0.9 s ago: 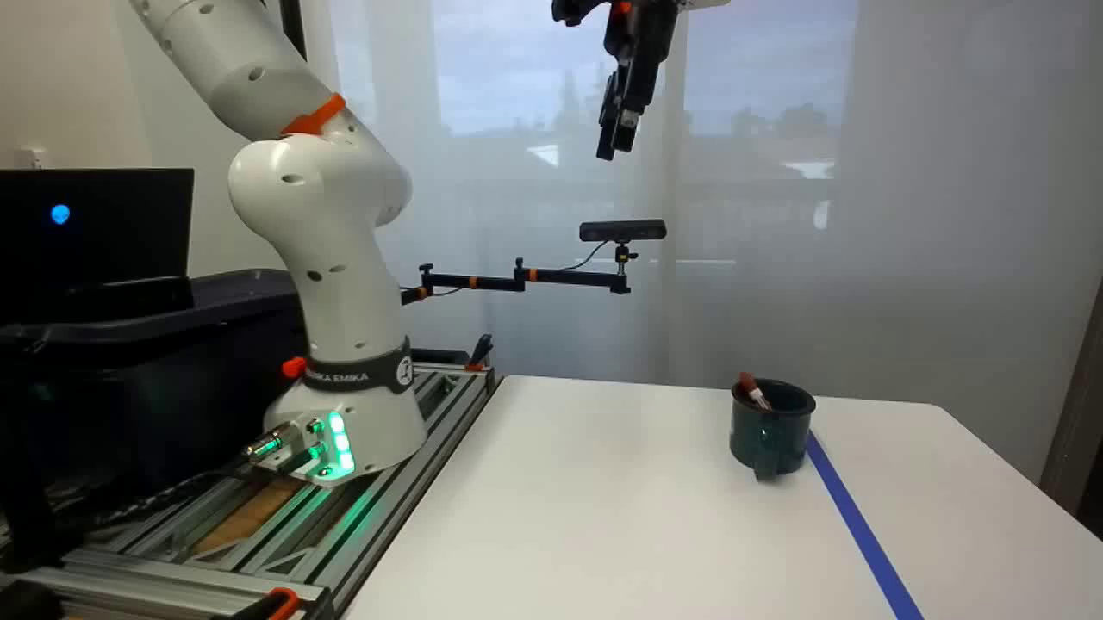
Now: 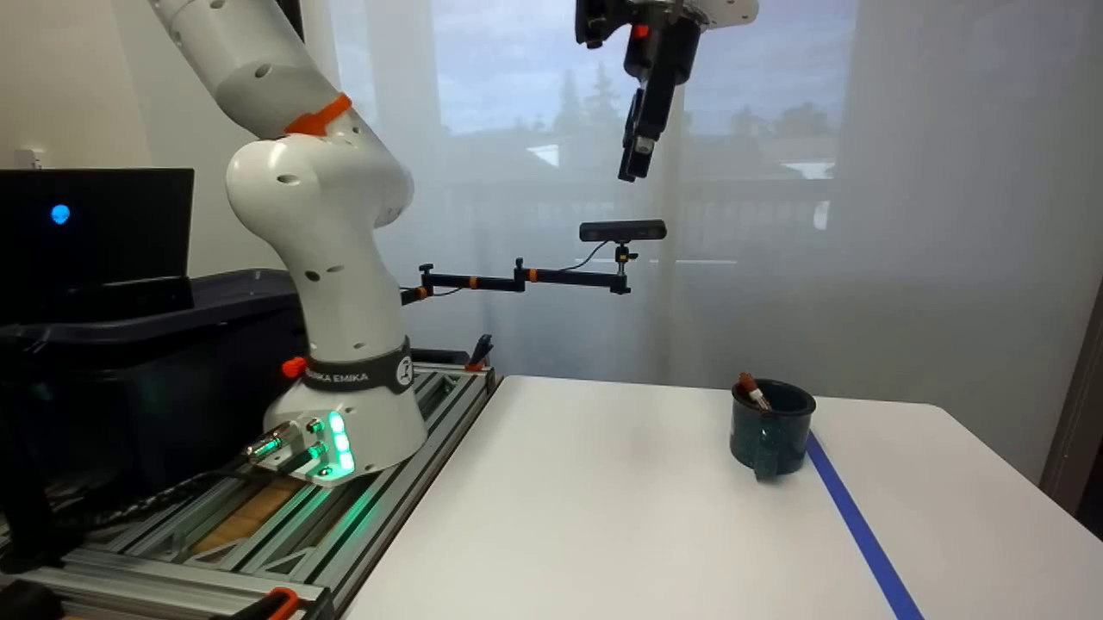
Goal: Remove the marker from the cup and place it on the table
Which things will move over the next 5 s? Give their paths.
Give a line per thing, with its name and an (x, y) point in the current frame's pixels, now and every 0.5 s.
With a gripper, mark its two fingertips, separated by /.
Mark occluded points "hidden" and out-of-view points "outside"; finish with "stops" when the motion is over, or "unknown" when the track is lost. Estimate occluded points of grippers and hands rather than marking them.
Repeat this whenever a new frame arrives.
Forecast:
gripper: (638, 178)/(628, 182) (694, 260)/(696, 232) (740, 297)/(749, 261) (752, 331)/(766, 298) (747, 353)/(762, 325) (747, 358)/(753, 349) (736, 373)/(746, 361) (738, 381)/(751, 369) (747, 385)/(761, 375) (747, 396)/(761, 386) (750, 400)/(762, 391)

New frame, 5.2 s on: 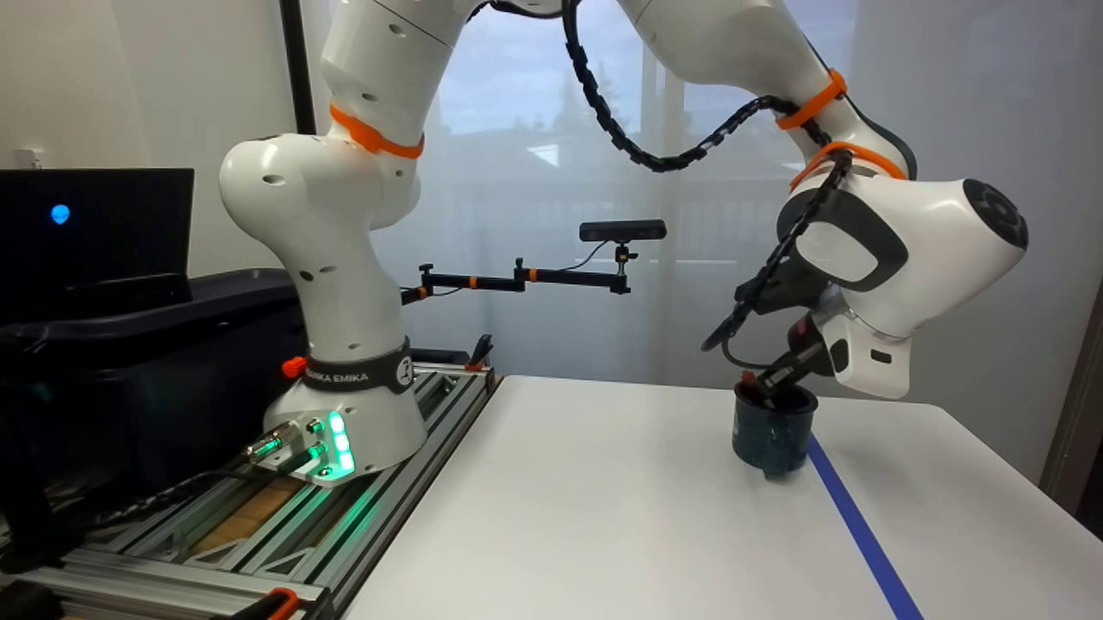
white marker with brown cap: (770, 410) (765, 358) (728, 347) (691, 434) (694, 480) (705, 486) (715, 486) (734, 478) (751, 474) stops
gripper: (751, 399)/(759, 393) (751, 357)/(758, 351) (706, 331)/(715, 326) (663, 419)/(675, 415) (667, 454)/(679, 450) (677, 466)/(688, 461) (675, 474)/(706, 458) (654, 421)/(692, 397) (672, 336)/(693, 324) (668, 346)/(690, 333) (668, 346)/(690, 333)

